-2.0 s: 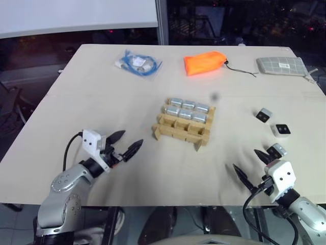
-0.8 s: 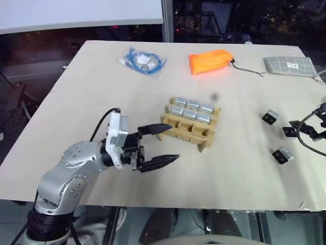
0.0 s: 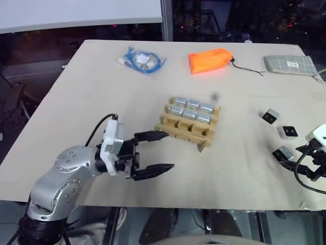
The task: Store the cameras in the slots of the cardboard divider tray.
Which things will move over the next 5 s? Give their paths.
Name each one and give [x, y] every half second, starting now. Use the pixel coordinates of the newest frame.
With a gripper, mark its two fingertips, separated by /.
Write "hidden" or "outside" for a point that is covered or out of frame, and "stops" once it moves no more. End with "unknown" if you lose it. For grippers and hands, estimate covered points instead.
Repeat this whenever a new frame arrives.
small silver and black camera: [283, 155] [282, 152] [187, 108] [169, 112] [168, 117] [169, 122] [167, 123] [169, 122] [169, 122] hidden hidden
small silver and black camera: [288, 132] [287, 132] hidden [283, 130] [283, 130] [284, 130] [282, 128] [285, 129] [285, 130] [261, 123] [227, 120]
left gripper: [169, 134]/[174, 165] [167, 145]/[170, 178] [154, 143]/[161, 170] [126, 138]/[140, 159] [121, 137]/[137, 155] [123, 133]/[139, 152] [154, 126]/[165, 152] [160, 127]/[171, 153] [162, 125]/[172, 152] [172, 118]/[182, 134] [187, 117]/[193, 124]
right gripper: [279, 162]/[295, 149] [281, 157]/[288, 149] [178, 113]/[188, 106] [160, 115]/[172, 108] [160, 119]/[171, 112] [167, 116]/[176, 102] [252, 118]/[264, 108] [277, 129]/[281, 122] [278, 133]/[281, 125] [255, 130]/[260, 118] [222, 128]/[229, 113]

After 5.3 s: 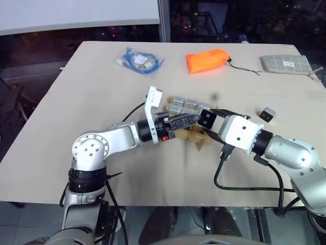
small silver and black camera: [207, 118] [206, 115] [209, 109] [190, 112] [177, 114] [185, 119] [183, 122] [181, 124] stops
left gripper: [197, 116]/[200, 117] [199, 116]/[202, 118] [202, 109]/[205, 111] [186, 108]/[191, 115] [176, 108]/[180, 118] [184, 113]/[188, 124] [182, 116]/[188, 131] [180, 118]/[187, 138] [173, 130]/[181, 152] [164, 142]/[174, 165] [165, 140]/[174, 166]
right gripper: [202, 128]/[210, 110] [201, 125]/[209, 107] [201, 130]/[214, 101] [219, 141]/[237, 112] [229, 148]/[251, 122] [231, 153]/[253, 128] [241, 139]/[262, 118] [250, 126]/[270, 109] [256, 117]/[274, 105] [257, 119]/[273, 107] [256, 117]/[266, 106]

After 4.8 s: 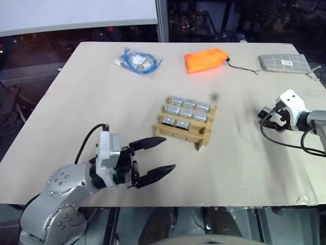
small silver and black camera: [265, 114] [265, 115] [261, 124] [261, 123] [252, 122] [226, 120] [201, 118] [201, 117] [201, 116] [200, 118] [199, 123]
left gripper: [167, 139]/[176, 165] [162, 141]/[171, 167] [159, 145]/[168, 169] [159, 146]/[168, 170] [167, 140]/[175, 161] [183, 125]/[189, 136] [200, 110]/[204, 111] [200, 112]/[204, 113] [197, 112]/[201, 113] [196, 114]/[198, 117] [198, 118]/[197, 123]
right gripper: [258, 121]/[273, 109] [252, 109]/[257, 103] [240, 121]/[249, 110] [253, 132]/[267, 119] [245, 127]/[256, 115] [219, 127]/[228, 112] [194, 128]/[200, 108] [194, 126]/[200, 106] [194, 128]/[201, 106] [208, 135]/[220, 112] [231, 145]/[250, 123]

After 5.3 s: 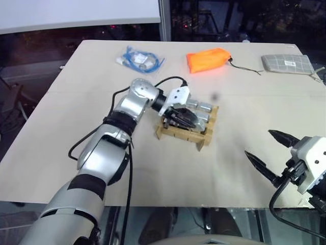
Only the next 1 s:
left gripper: [199, 120]/[196, 127] [173, 111]/[179, 123] [145, 115]/[159, 133]
right gripper: [244, 151]/[268, 130] [244, 146]/[268, 128] [244, 143]/[265, 127]

